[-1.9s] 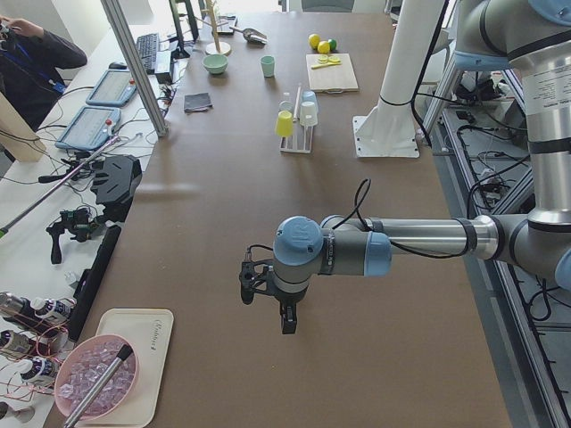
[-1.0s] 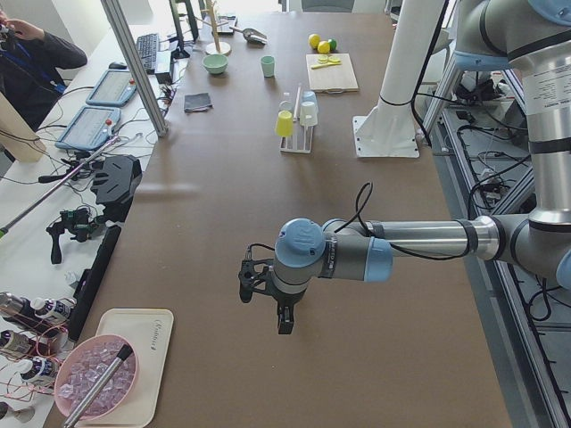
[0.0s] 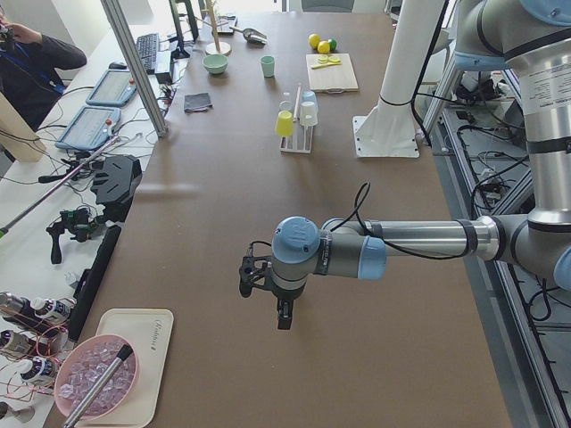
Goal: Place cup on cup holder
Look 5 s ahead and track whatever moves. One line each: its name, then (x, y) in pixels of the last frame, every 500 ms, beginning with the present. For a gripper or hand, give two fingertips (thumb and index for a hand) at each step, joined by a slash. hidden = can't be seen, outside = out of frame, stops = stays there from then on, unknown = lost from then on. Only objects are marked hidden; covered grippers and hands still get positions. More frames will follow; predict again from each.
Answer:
hand on the right: (13, 37)/(5, 28) (14, 41)/(7, 31) (15, 44)/(9, 34) (17, 47)/(11, 36) (12, 60)/(6, 58) (8, 71)/(2, 78) stops
robot's left gripper: (282, 320)/(284, 286) (273, 311)/(278, 279) (253, 290)/(265, 264) (243, 267)/(260, 249) (232, 236)/(256, 226) (254, 231)/(278, 225) (264, 234)/(289, 232) (266, 239)/(292, 238) (278, 241)/(303, 241) (282, 250)/(308, 249) (283, 257)/(309, 256)
robot's right gripper: (275, 5)/outside (275, 4)/outside (274, 4)/outside (273, 3)/outside (272, 6)/outside (274, 8)/(272, 0) (274, 14)/(270, 4) (272, 15)/(268, 5) (275, 21)/(269, 11) (270, 31)/(263, 21) (262, 36)/(254, 25)

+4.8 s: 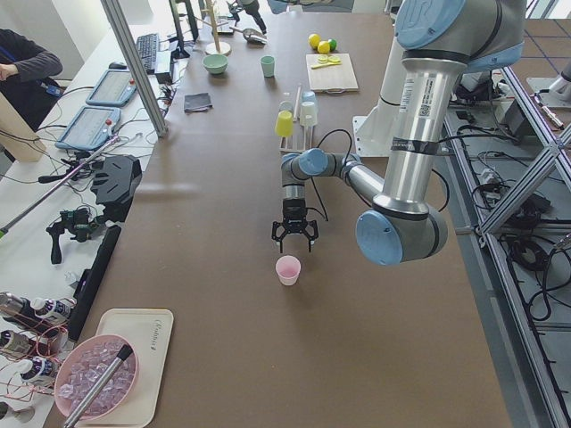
pink cup: (288, 270) (288, 270) (288, 270) (288, 270) (288, 270) (289, 273) (290, 277) (292, 279) (288, 276) (281, 269) (274, 260)
hand on the right: (4, 71)/(0, 78) (6, 71)/(0, 78) (8, 71)/(2, 78) (21, 72)/(16, 79) (33, 72)/(30, 79) (49, 74)/(48, 81) (66, 77)/(69, 85) (71, 78)/(76, 86) stops
robot's left gripper: (283, 254)/(309, 253) (281, 260)/(307, 260) (277, 268)/(303, 269) (276, 272)/(302, 273) (277, 277)/(304, 278) (277, 278)/(303, 280) (278, 284)/(304, 285) (280, 288)/(302, 289) (279, 288)/(299, 289) (269, 280)/(289, 281) (253, 254)/(273, 256)
robot's right gripper: (265, 34)/(258, 23) (258, 39)/(251, 29) (256, 51)/(249, 41) (263, 56)/(254, 47) (266, 57)/(256, 51) (268, 60)/(257, 55) (269, 63)/(257, 58) (270, 67)/(257, 62) (272, 70)/(258, 65) stops

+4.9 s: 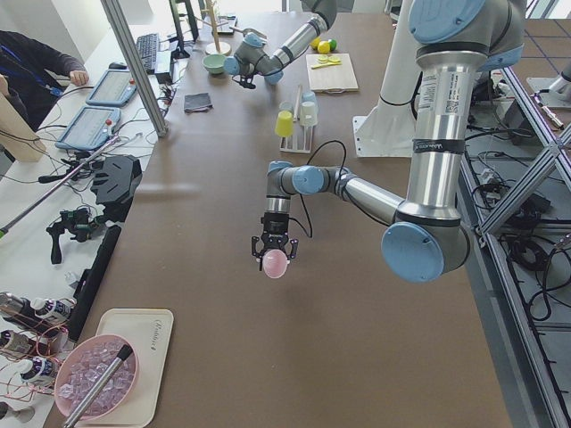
pink cup: (275, 263) (269, 238) (264, 213) (258, 188) (249, 186) (240, 184) (243, 176) (250, 165) (256, 155) hidden hidden
green cup: hidden hidden hidden hidden hidden (268, 66) (263, 63) (258, 59) (253, 55) (246, 52) (239, 49)
hand on the right: (71, 78)/(76, 86) (71, 78)/(76, 86) (71, 78)/(76, 86) (71, 78)/(76, 86) (71, 78)/(76, 86) (71, 78)/(76, 86) (59, 75)/(62, 82) (44, 71)/(45, 78) (29, 67)/(27, 73) (18, 65)/(16, 71) (9, 63)/(7, 69)
robot's left gripper: (254, 257)/(275, 259) (247, 232)/(267, 235) (242, 205)/(263, 208) (241, 190)/(261, 191) (237, 182)/(256, 183) (224, 182)/(243, 183) (222, 178)/(240, 180) (224, 175)/(242, 177) (239, 158)/(256, 159) (280, 129)/(297, 130) (299, 110)/(316, 110)
robot's right gripper: (274, 70)/(260, 66) (274, 69)/(260, 65) (276, 70)/(262, 66) (276, 69)/(263, 65) (275, 67)/(262, 64) (275, 66)/(263, 64) (274, 60)/(263, 58) (275, 52)/(263, 50) (262, 55)/(252, 51) (247, 60)/(237, 55) (244, 58)/(235, 53)

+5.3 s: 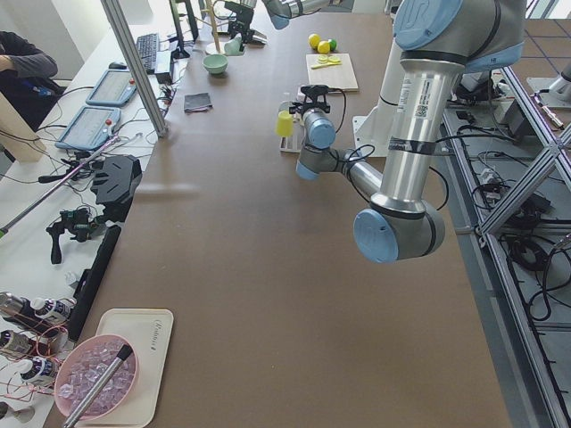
green cup: (234, 46) (240, 55) (247, 64) (255, 70) (264, 73) (272, 76) (277, 80) (281, 85) (284, 86) (285, 87) (285, 93)
robot's right gripper: (241, 52)/(231, 47) (240, 50)/(230, 45) (251, 71)/(241, 67) (262, 74)/(250, 70) (275, 79)/(262, 77) (279, 79)/(266, 76) (286, 85)/(271, 82) (290, 89)/(275, 87) (291, 89)/(277, 87) (291, 88)/(278, 86) (295, 85)/(277, 83)

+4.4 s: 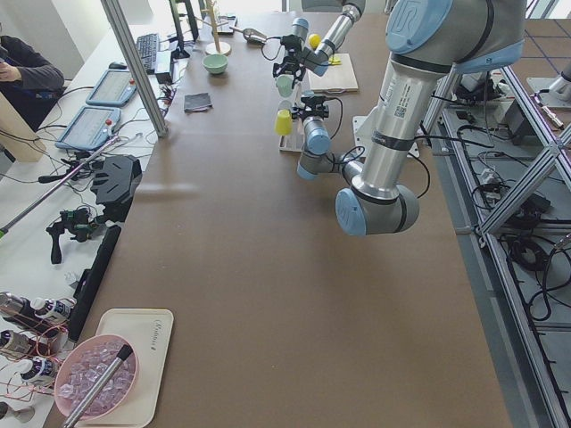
hand on the right: (4, 69)/(0, 64) (5, 69)/(0, 64) (5, 67)/(0, 62) (5, 63)/(0, 59) (6, 60)/(0, 58) (7, 56)/(1, 57) (8, 54)/(1, 57) (9, 59)/(2, 65) stops
robot's left gripper: (297, 105)/(318, 104) (297, 102)/(318, 101) (297, 104)/(318, 102) (287, 118)/(308, 115) (273, 152)/(292, 147) (265, 190)/(282, 180) (269, 216)/(281, 198) (279, 253)/(284, 228) (288, 293)/(287, 263) (293, 327)/(291, 292) (291, 329)/(291, 295)
robot's right gripper: (291, 88)/(277, 86) (294, 86)/(277, 84) (296, 83)/(277, 81) (293, 71)/(274, 70) (290, 49)/(275, 50) (283, 38)/(274, 37) (276, 30)/(274, 24) (279, 15)/(282, 7) (282, 7)/outside (283, 4)/outside outside

